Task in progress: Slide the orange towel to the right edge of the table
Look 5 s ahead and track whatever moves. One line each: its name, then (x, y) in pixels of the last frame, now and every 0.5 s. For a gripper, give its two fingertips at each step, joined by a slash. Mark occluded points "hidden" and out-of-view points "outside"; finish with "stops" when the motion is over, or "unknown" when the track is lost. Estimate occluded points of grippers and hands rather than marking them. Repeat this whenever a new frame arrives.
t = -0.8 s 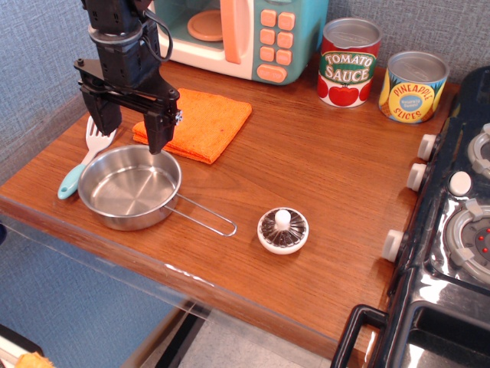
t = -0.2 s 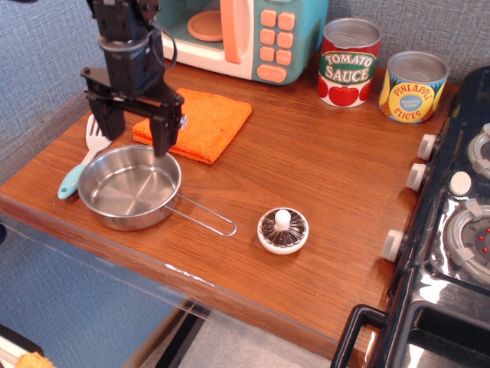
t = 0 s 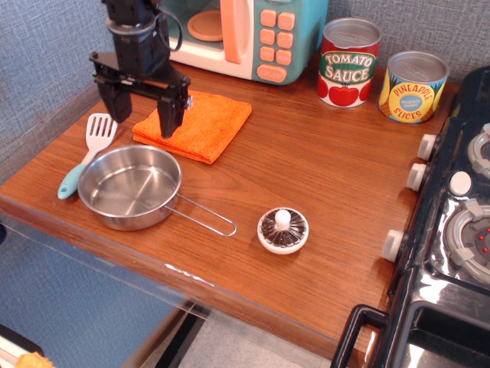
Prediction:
orange towel: (194, 124) (194, 124) (199, 125) (210, 127) (210, 127) (211, 128) (253, 133) (325, 148) (348, 156) (358, 159) (358, 159)
black robot gripper: (120, 121)/(167, 137) (139, 123)/(183, 133) (156, 124)/(198, 132) (169, 125)/(209, 136) (168, 127)/(208, 139) (170, 128)/(210, 139) (211, 131)/(253, 143) (281, 143)/(327, 159) (303, 152)/(351, 166) (301, 127)/(353, 142) (283, 81)/(341, 97)

